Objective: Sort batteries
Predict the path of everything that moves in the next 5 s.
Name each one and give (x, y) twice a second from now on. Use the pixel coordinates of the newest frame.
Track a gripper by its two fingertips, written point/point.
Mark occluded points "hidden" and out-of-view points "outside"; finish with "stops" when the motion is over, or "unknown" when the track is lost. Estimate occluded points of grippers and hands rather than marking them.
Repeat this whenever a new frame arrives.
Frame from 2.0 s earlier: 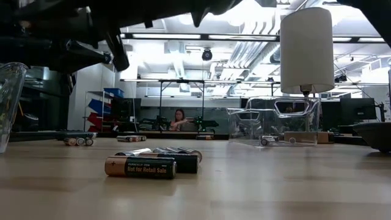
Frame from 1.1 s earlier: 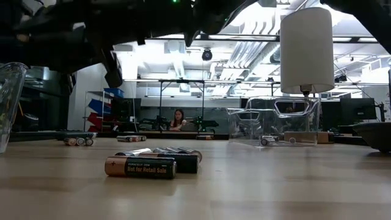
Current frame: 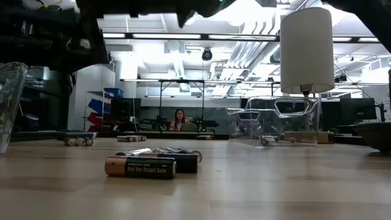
robot's left gripper: (105, 60)/(105, 60) (105, 60)/(105, 60) (105, 60)/(105, 60) (105, 60)/(105, 60) (105, 60)/(105, 60) (105, 60)/(105, 60) (105, 60)/(105, 60) (105, 60)/(105, 60) (114, 40)/(114, 40) (77, 88)/(81, 86) (52, 116)/(73, 118)
robot's right gripper: outside/(1, 5) (26, 6)/(55, 42) (201, 91)/(210, 100) (229, 56)/(236, 66) (253, 46)/(266, 51) (259, 96)/(268, 98) (234, 74)/(234, 74) (210, 4)/(216, 12) outside (235, 13)/(240, 17) (236, 14)/(241, 17)

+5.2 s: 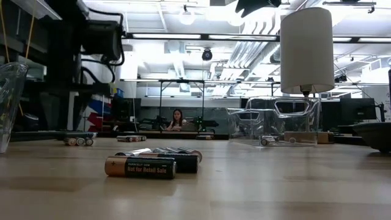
copper and black battery: (70, 142) (70, 142) (64, 142) (58, 142) (60, 122) (71, 80) hidden hidden hidden hidden hidden
robot's left gripper: (50, 130)/(74, 130) (50, 137)/(75, 136) (46, 144)/(72, 142) (43, 149)/(62, 149) (53, 128)/(57, 128) (67, 65)/(68, 62) outside outside outside (100, 90)/(107, 84) (94, 115)/(115, 113)
robot's right gripper: (235, 14)/(240, 17) (236, 14)/(240, 17) (237, 15)/(241, 18) (237, 15)/(242, 18) (230, 8)/(235, 12) outside/(228, 6) outside outside outside/(229, 1) (227, 11)/(232, 17) (220, 40)/(225, 44)

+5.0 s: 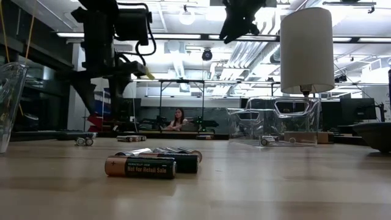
silver battery: (80, 141) (80, 141) (79, 141) (77, 141) (70, 141) (76, 141) (86, 141) (95, 141) (107, 141) (119, 142) (133, 142)
silver battery: (89, 142) (89, 142) (89, 142) (89, 142) (89, 142) (108, 133) (177, 104) (243, 84) (269, 137) (275, 141) (275, 141)
robot's left gripper: (94, 115)/(115, 113) (89, 132)/(109, 130) (87, 134)/(107, 132) (82, 140)/(103, 139) (84, 147)/(104, 146) (106, 140)/(109, 140) (190, 83)/(192, 82) (245, 83)/(246, 81) (236, 90)/(243, 81) (180, 83)/(192, 82) (141, 112)/(159, 109)
robot's right gripper: (220, 40)/(225, 44) (214, 43)/(219, 47) (214, 43)/(219, 47) (215, 43)/(219, 47) (214, 43)/(218, 47) (220, 44)/(223, 47) (219, 12)/(223, 17) outside/(222, 6) outside/(222, 4) (222, 4)/(226, 9) (226, 12)/(230, 16)

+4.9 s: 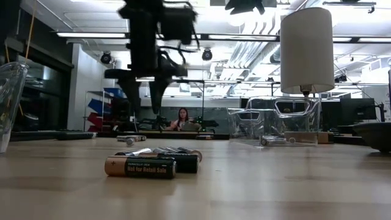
silver battery: (130, 142) (147, 142) (175, 143) (196, 144) (215, 146) (231, 147) (195, 146) (139, 143) (119, 141) (129, 141) (160, 141)
robot's left gripper: (138, 112)/(155, 113) (143, 134)/(162, 130) (147, 139)/(165, 136) (178, 97)/(187, 90) (202, 114)/(215, 108) (224, 149)/(241, 147) (203, 129)/(221, 127) (130, 109)/(142, 117) (100, 132)/(110, 136) (99, 142)/(107, 143) (139, 118)/(150, 112)
robot's right gripper: (225, 10)/(229, 14) (228, 16)/(231, 20) (229, 19)/(233, 22) (227, 10)/(231, 16) outside/(233, 4) outside outside stops

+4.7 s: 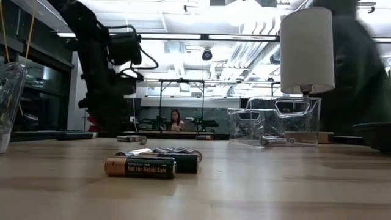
silver battery: (142, 141) (172, 141) (197, 141) (205, 141) (207, 141) (210, 141) (213, 141) (214, 142) (209, 142) (208, 94) (240, 75)
robot's left gripper: (111, 133)/(118, 133) (154, 125)/(165, 121) (196, 125)/(207, 121) (199, 144)/(211, 142) (188, 118)/(200, 118) (203, 122)/(215, 121) (208, 137)/(220, 134) (206, 144)/(217, 142) (204, 146)/(207, 146) (210, 93)/(212, 93) (247, 66)/(248, 65)
robot's right gripper: outside outside/(244, 1) (243, 4)/(250, 8) (246, 11)/(252, 14) (246, 13)/(251, 16) (245, 13)/(251, 16) (249, 17)/(255, 20) (253, 22)/(259, 24) (254, 23)/(260, 25) (253, 22)/(258, 24) (247, 8)/(252, 12)

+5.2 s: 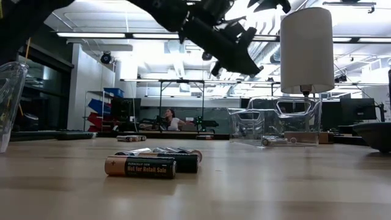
silver battery: (257, 72) (258, 120) (257, 140) stops
silver battery: (125, 139) (125, 139) (125, 139) (125, 139) (125, 139) (130, 137) (154, 122) (236, 91) (262, 113) (271, 141) (271, 141)
robot's left gripper: (257, 73)/(258, 72) (245, 78)/(255, 72) (198, 72)/(210, 66) (126, 110)/(138, 111) (120, 130)/(121, 135) (123, 141)/(121, 142) (152, 119)/(152, 119) (245, 85)/(246, 83) (215, 88)/(223, 86) (138, 112)/(142, 113) (130, 127)/(128, 131)
robot's right gripper: (247, 7)/(252, 12) (245, 5)/(250, 9) (246, 9)/(251, 13) (239, 25)/(243, 29) (234, 31)/(238, 35) (232, 29)/(236, 34) (233, 16)/(237, 22) outside/(252, 1) stops

